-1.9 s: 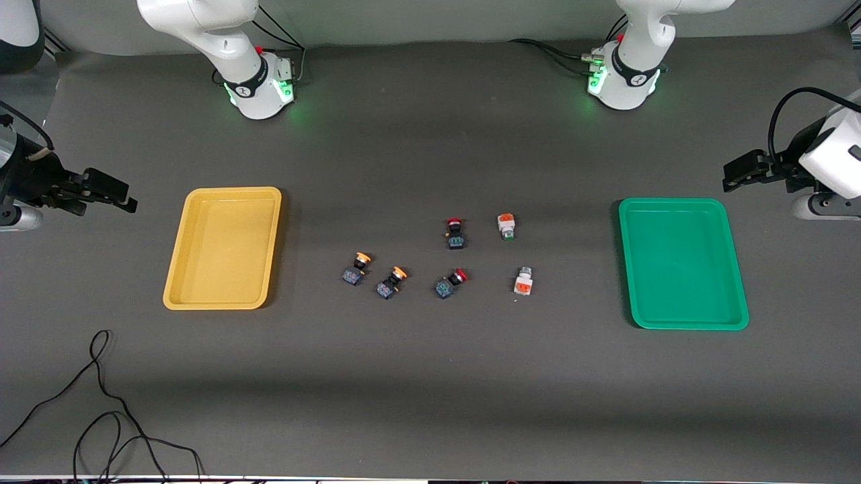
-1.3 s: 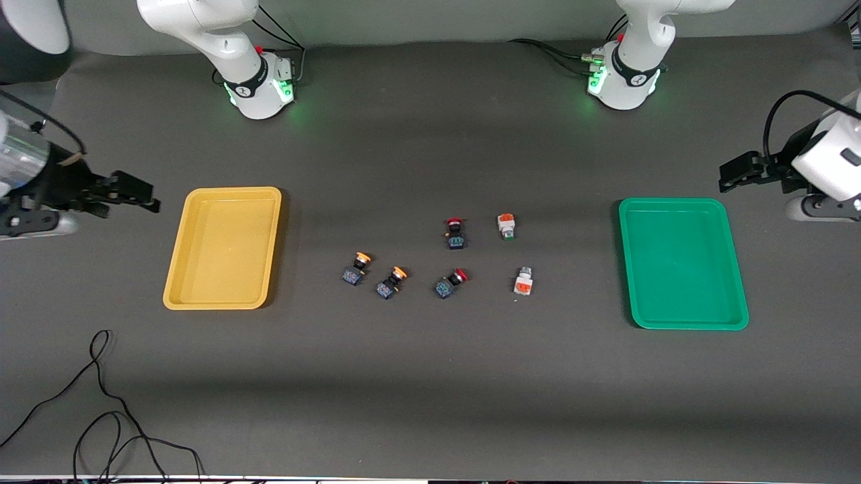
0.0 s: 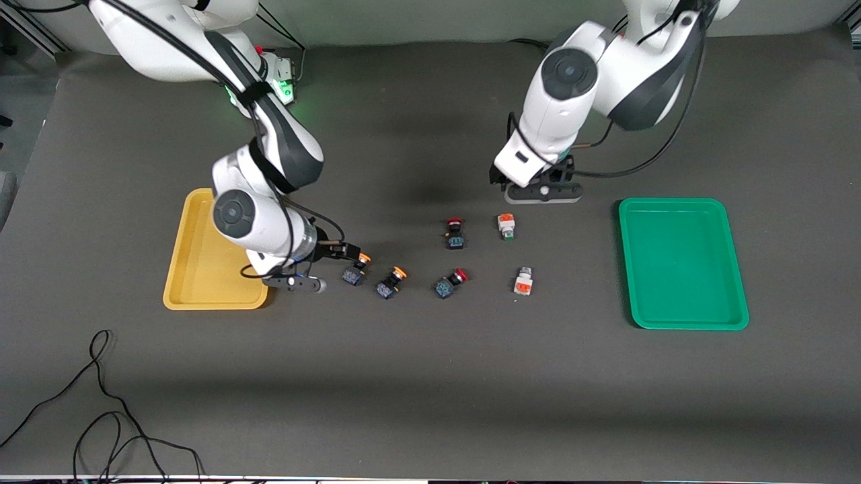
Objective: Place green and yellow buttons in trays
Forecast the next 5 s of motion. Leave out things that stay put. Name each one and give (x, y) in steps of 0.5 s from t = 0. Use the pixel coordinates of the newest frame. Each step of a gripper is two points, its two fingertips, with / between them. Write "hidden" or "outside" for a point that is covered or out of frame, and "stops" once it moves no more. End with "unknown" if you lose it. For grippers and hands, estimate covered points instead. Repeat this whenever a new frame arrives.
yellow-capped black button: (357, 268) (353, 268) (350, 268) (318, 264) (231, 259) (171, 266) (191, 280) (198, 282) hidden (198, 282) (198, 282)
green button with white-orange body: (506, 226) hidden hidden hidden hidden hidden (674, 260) (661, 262) stops
robot's left gripper: (505, 187)/(548, 185) (491, 208)/(527, 206) (490, 224)/(521, 220) (497, 227)/(511, 225) (539, 244)/(555, 240) (649, 248)/(667, 246) (658, 260)/(674, 261) (654, 264)/(685, 265) (650, 275)/(693, 278) (548, 268)/(588, 274) (505, 272)/(540, 277)
robot's right gripper: (317, 252)/(352, 257) (334, 264)/(364, 269) (344, 268)/(361, 271) (320, 266)/(336, 269) (196, 259)/(216, 259) (168, 271)/(184, 269) (184, 280)/(202, 279) (180, 281)/(213, 278) (294, 283)/(327, 292) (360, 284)/(389, 301) (370, 289)/(397, 306)

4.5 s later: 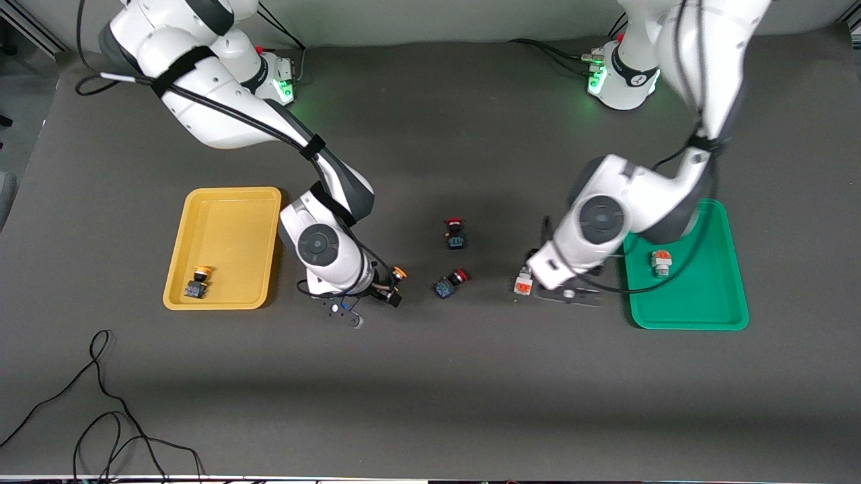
yellow-capped black button: (391, 281) (391, 281) (392, 282) (391, 284) (343, 285) (255, 276) (200, 227) (200, 227) (234, 268) (238, 277) (238, 277)
green button with white-orange body: (523, 281) hidden hidden hidden (632, 277) (724, 276) (718, 269) (705, 265) stops
robot's left gripper: (540, 268)/(579, 274) (505, 273)/(540, 278) (515, 279)/(530, 281) (521, 286)/(538, 287) (595, 274)/(614, 271) (729, 273)/(748, 271) (701, 265)/(717, 264) (703, 261)/(741, 259) (764, 241)/(814, 238) (786, 197)/(841, 196) (741, 186)/(798, 188)
robot's right gripper: (361, 285)/(391, 301) (370, 289)/(397, 306) (375, 291)/(396, 305) (379, 296)/(391, 304) (345, 298)/(359, 305) (241, 296)/(258, 298) (167, 240)/(183, 240) (199, 249)/(214, 250) (224, 276)/(238, 277) (201, 267)/(235, 268) (149, 234)/(192, 232)

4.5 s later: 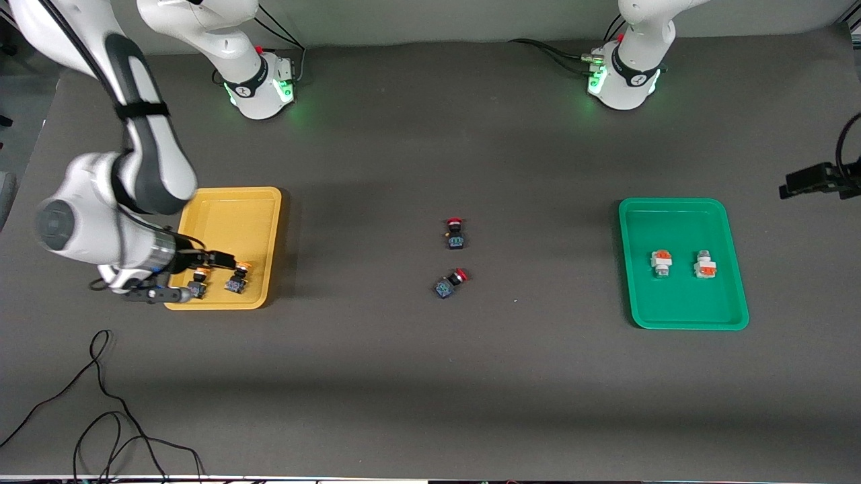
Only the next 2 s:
robot's left gripper: (784, 194)/(839, 194) (738, 186)/(795, 188) (728, 183)/(785, 185) stops
robot's right gripper: (198, 265)/(233, 266) (144, 230)/(187, 228) (113, 208)/(160, 206) (109, 195)/(156, 192) (104, 196)/(152, 192)

